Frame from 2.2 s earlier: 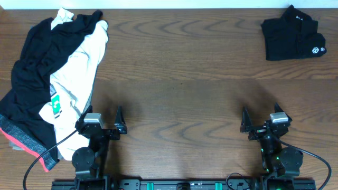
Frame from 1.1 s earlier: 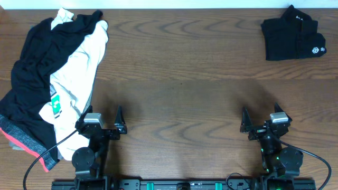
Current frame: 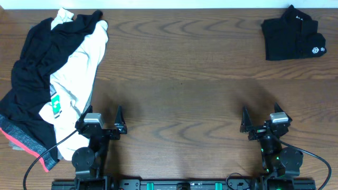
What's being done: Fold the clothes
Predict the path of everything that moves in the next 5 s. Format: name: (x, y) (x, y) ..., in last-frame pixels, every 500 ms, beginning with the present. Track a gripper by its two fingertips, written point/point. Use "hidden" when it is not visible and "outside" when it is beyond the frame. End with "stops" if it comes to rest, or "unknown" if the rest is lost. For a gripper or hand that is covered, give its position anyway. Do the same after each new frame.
white T-shirt with green robot print: (73, 87) (73, 87) (73, 87) (73, 87) (73, 87) (73, 87) (73, 87) (73, 87) (74, 82) (107, 65) (159, 52)
robot's left gripper: (92, 107)/(119, 109) (92, 107)/(119, 109) (95, 107)/(121, 110) (92, 93)/(120, 96) (91, 63)/(118, 62) (95, 65)/(120, 64) (49, 92)/(71, 78) (61, 98)/(73, 90) (68, 89)/(69, 89) (101, 19)/(102, 19) (197, 5)/(198, 6)
robot's right gripper: (244, 107)/(273, 103) (244, 107)/(273, 103) (240, 107)/(269, 101) (239, 87)/(267, 77) (230, 48)/(254, 40) (213, 52)/(233, 44) (202, 57)/(221, 47) (198, 58)/(217, 48) (198, 56)/(219, 46) (210, 48)/(231, 44) (261, 38)/(280, 39)

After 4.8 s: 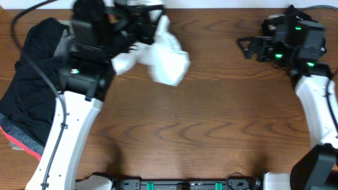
white T-shirt with green robot print: (155, 51) (165, 53) (175, 55) (176, 56) (169, 57) (168, 59) (169, 60) (168, 60) (168, 60) (168, 60) (181, 47)
robot's left gripper: (166, 9)/(167, 9) outside outside outside outside outside outside outside outside outside (135, 6)/(136, 6)
robot's right gripper: (241, 40)/(261, 40) (256, 46)/(272, 46) (221, 60)/(237, 44) (175, 73)/(192, 56) (154, 80)/(170, 68) (170, 57)/(189, 50) (183, 42)/(203, 38) (176, 61)/(194, 50) (155, 75)/(170, 65) (163, 53)/(163, 53) (216, 21)/(216, 21)

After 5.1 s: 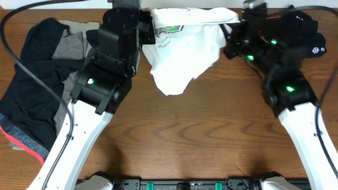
white T-shirt with green robot print: (184, 44) (176, 54) (156, 67) (164, 67) (184, 68) (183, 69) (194, 71) (208, 73) (220, 75) stops
robot's left gripper: (134, 5)/(135, 5) (113, 18)/(114, 18) (90, 25)/(91, 26) (115, 29)/(116, 29) (152, 36)/(153, 36) (157, 37)/(158, 37) (139, 33)/(167, 41) (130, 39)/(157, 45) (148, 53)/(170, 57) (154, 65)/(172, 68) (165, 68)/(179, 73)
robot's right gripper: (223, 19)/(223, 19) (233, 27)/(233, 27) (210, 14)/(210, 14) (208, 9)/(208, 9) (228, 16)/(228, 16) (229, 20)/(229, 20) (265, 21)/(265, 21) (251, 29)/(277, 27) (231, 22)/(257, 11) (215, 31)/(241, 16) (221, 29)/(247, 16)

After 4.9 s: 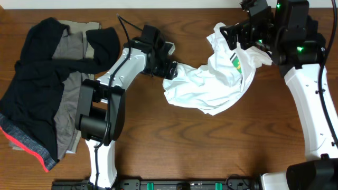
white T-shirt with green robot print: (220, 75) (210, 72) (199, 68) (181, 61) (170, 71) (167, 71) (167, 71) (167, 71) (168, 71) (174, 74) (176, 77)
robot's left gripper: (163, 69)/(178, 74) (168, 68)/(181, 73) (174, 71)/(174, 71) (147, 37)/(147, 37) (162, 59)/(162, 60) (145, 52)/(145, 52) (141, 51)/(142, 51) (140, 50)/(141, 50) (138, 48)/(139, 48) stops
robot's right gripper: (221, 29)/(246, 16) (221, 30)/(247, 16) (221, 30)/(246, 17) (224, 22)/(246, 12) (210, 18)/(226, 13) (184, 41)/(193, 38) (184, 45)/(197, 43) (192, 44)/(192, 44) (217, 45)/(217, 45) (236, 86)/(236, 86) (248, 100)/(248, 100)

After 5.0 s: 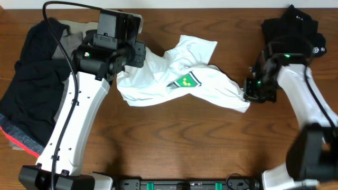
white T-shirt with green robot print: (176, 77) (186, 85) (190, 89) (190, 89) (190, 89) (190, 88) (190, 88) (190, 85) (192, 60) (199, 44) (205, 51)
robot's left gripper: (138, 47)/(138, 47) (138, 47)/(138, 47) (138, 49)/(138, 49) (137, 50)/(138, 50) (137, 53)/(138, 53) (137, 55)/(138, 55) (137, 55)/(138, 55) (129, 45)/(129, 45) (108, 25)/(109, 25) (83, 21)/(84, 21) (92, 14)/(93, 14)
robot's right gripper: (248, 100)/(248, 100) (259, 96)/(277, 99) (246, 38)/(261, 40) (214, 46)/(226, 45) (211, 41)/(223, 40) (212, 46)/(223, 46) (214, 44)/(217, 45) (227, 40)/(227, 40) outside outside outside

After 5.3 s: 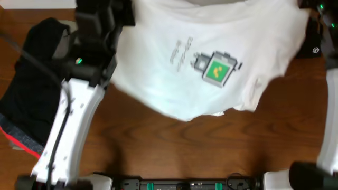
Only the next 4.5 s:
white T-shirt with green robot print: (208, 55) (207, 56) (207, 56) (206, 57) (207, 71) (207, 82) (210, 90) stops
robot's left gripper: outside outside (127, 32)/(128, 33) (130, 60)/(131, 60) (138, 81)/(139, 81) (132, 93)/(144, 95) (135, 85)/(147, 88) (130, 73)/(146, 72) (131, 71)/(144, 71) (134, 72)/(145, 72)
robot's right gripper: outside outside (299, 11)/(299, 11) (277, 51)/(277, 51) (283, 79)/(283, 79) (277, 95)/(277, 95) (265, 97)/(285, 99) (242, 62)/(260, 60) (241, 62)/(257, 60) (241, 62)/(257, 60)

